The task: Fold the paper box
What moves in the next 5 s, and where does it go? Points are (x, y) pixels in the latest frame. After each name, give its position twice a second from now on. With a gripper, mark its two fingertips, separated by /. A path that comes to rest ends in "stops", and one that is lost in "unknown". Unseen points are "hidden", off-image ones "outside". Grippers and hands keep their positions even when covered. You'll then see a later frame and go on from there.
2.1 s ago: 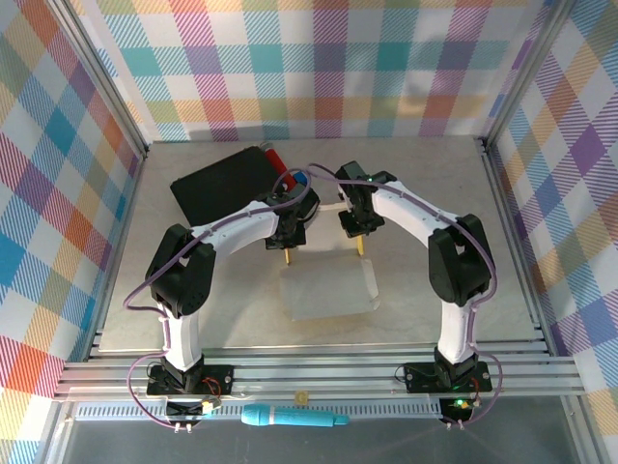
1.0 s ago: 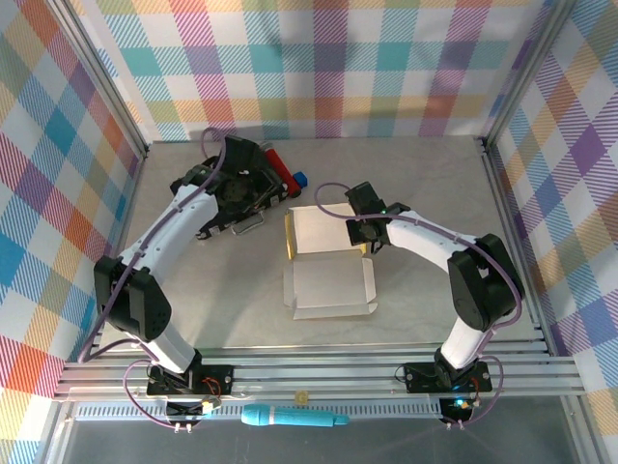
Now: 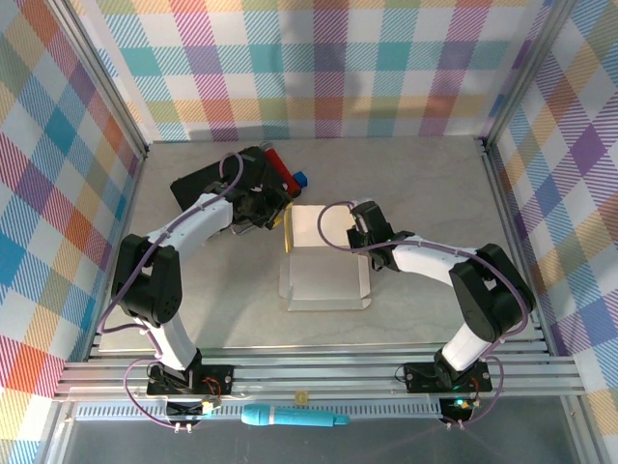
robot's left gripper: (281, 218)/(290, 207) (277, 215)/(286, 202) (276, 217)/(286, 202) (279, 219)/(285, 211) (282, 219)/(285, 214) (284, 220)/(286, 217) stops
robot's right gripper: (359, 229)/(359, 229) (356, 224)/(357, 224) (354, 223)/(355, 223) (352, 221)/(353, 221) (349, 223)/(355, 221) (341, 222)/(362, 218) (366, 182)/(379, 195) (357, 208)/(367, 221) (358, 213)/(363, 221) (359, 214)/(359, 215) (359, 214)/(360, 215)

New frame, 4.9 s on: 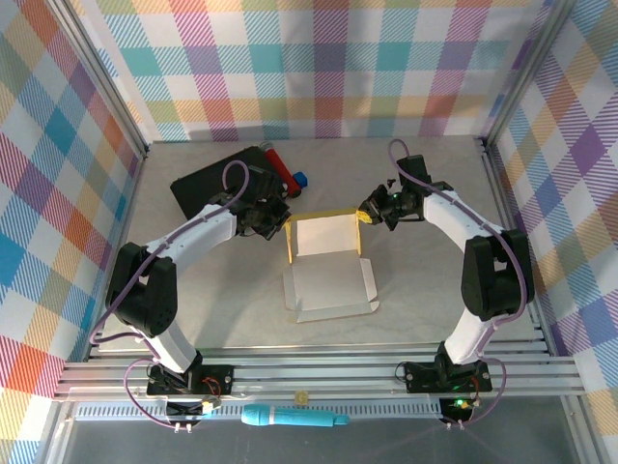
yellow paper box: (329, 264) (330, 260) (331, 254) (330, 252) (338, 233) (339, 235) (337, 244) (323, 230) (309, 217) (307, 214) (305, 214)
robot's left gripper: (287, 220)/(287, 220) (284, 219)/(284, 219) (276, 228)/(276, 228) (271, 236)/(271, 236) (272, 247)/(277, 230) (265, 233)/(278, 211) (255, 203)/(263, 199) (264, 184)/(277, 187) (282, 182)/(297, 192) (287, 173)/(301, 181) (261, 165)/(271, 159)
robot's right gripper: (359, 214)/(359, 215) (365, 201)/(377, 213) (389, 252)/(403, 266) (378, 269)/(390, 285) (384, 248)/(385, 248) (407, 220)/(408, 220) (361, 198)/(362, 197) (331, 184)/(331, 183) (328, 185)/(329, 184) (331, 187)/(331, 186) (330, 190)/(331, 190)

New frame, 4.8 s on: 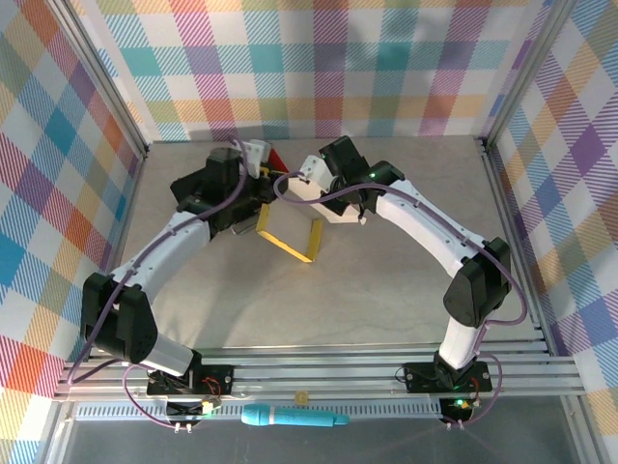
yellow paper box: (305, 212) (304, 217) (302, 218) (299, 219) (295, 215) (301, 222) (308, 229) (314, 235) (311, 231) stops
robot's left gripper: (270, 172)/(287, 176) (268, 190)/(269, 179) (283, 194)/(279, 178) (285, 188)/(283, 178) (283, 184)/(280, 174) (289, 178)/(287, 170) (287, 185)/(287, 185) (272, 217)/(272, 217) (268, 219)/(268, 219) stops
robot's right gripper: (330, 190)/(331, 190) (330, 190)/(331, 190) (328, 192)/(328, 191) (325, 194)/(325, 193) (323, 193)/(323, 192) (324, 193)/(324, 192) (321, 197)/(324, 194) (360, 172)/(378, 172) (371, 179)/(380, 190) (350, 166)/(356, 176) (339, 183)/(346, 193)

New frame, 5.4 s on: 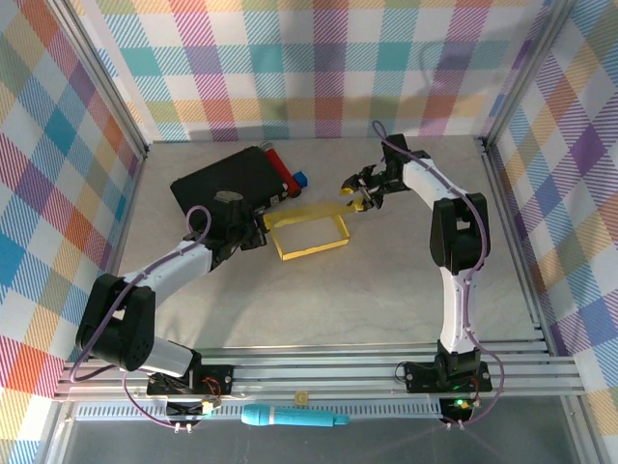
yellow paper box: (309, 227) (312, 229) (315, 231) (315, 233) (310, 237) (304, 241) (304, 241) (301, 240) stops
robot's left gripper: (267, 221)/(267, 221) (273, 211)/(273, 211) (279, 203)/(279, 203) stops
robot's right gripper: (340, 195)/(347, 205) (344, 197)/(352, 207) (356, 200)/(364, 210) (358, 211)/(365, 223) (354, 223)/(362, 236) (349, 236)/(358, 248) (346, 240)/(356, 253) (340, 238)/(348, 254) (340, 236)/(345, 250) (340, 233)/(344, 244) (343, 232)/(344, 235)

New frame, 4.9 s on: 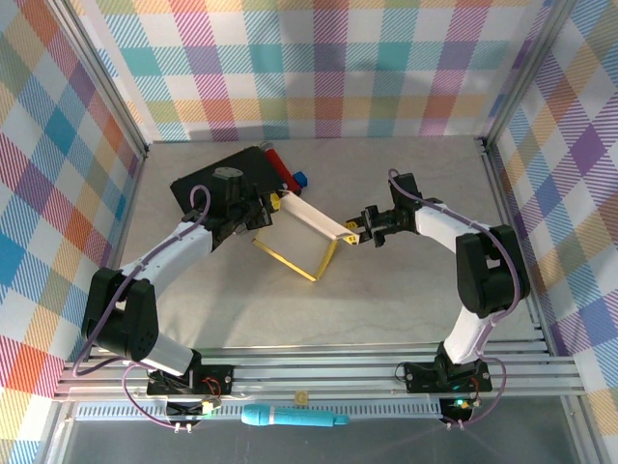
yellow paper box: (300, 234) (315, 241) (323, 242) (325, 242) (327, 241) (326, 237) (327, 237) (327, 236) (328, 237) (329, 237) (329, 242)
robot's left gripper: (279, 201)/(279, 201) (277, 217)/(272, 193) (258, 216)/(257, 193) (284, 225)/(285, 207) (283, 233)/(285, 214) (277, 224)/(280, 203) (272, 222)/(276, 202) (284, 221)/(287, 201) (292, 219)/(295, 202) (294, 226)/(295, 218) (291, 239)/(294, 231)
robot's right gripper: (342, 232)/(343, 237) (349, 219)/(350, 221) (355, 216)/(355, 217) (355, 217)/(355, 218) (359, 213)/(359, 214) (358, 211)/(359, 212) (359, 211)/(360, 212) (359, 211)/(360, 211) (360, 209)/(360, 210) (360, 212)/(360, 213) (357, 223)/(358, 224)

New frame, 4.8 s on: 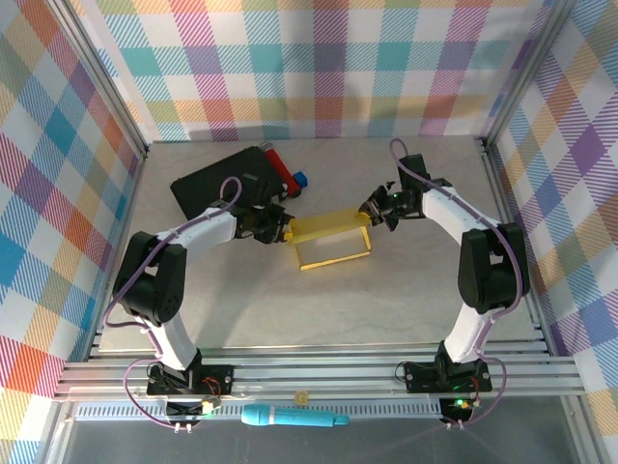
yellow paper box: (329, 237) (329, 249) (330, 249) (331, 249) (332, 249) (331, 248) (331, 246) (333, 248) (334, 251) (329, 255) (323, 258)
robot's left gripper: (291, 233)/(294, 226) (288, 247)/(292, 239) (291, 254)/(296, 245) (291, 256)/(295, 251) (291, 255)/(294, 252) (290, 255)/(295, 251) (286, 254)/(299, 242) (292, 262)/(301, 254) (298, 257)/(298, 257) (291, 256)/(291, 256) (284, 256)/(284, 256)
robot's right gripper: (357, 217)/(357, 217) (358, 229)/(359, 229) (359, 232)/(359, 232) (360, 237)/(372, 243) (370, 239)/(385, 247) (362, 255)/(373, 266) (367, 245)/(375, 252) (370, 224)/(378, 230) (361, 222)/(373, 231) (356, 226)/(367, 233) (354, 237)/(363, 246)

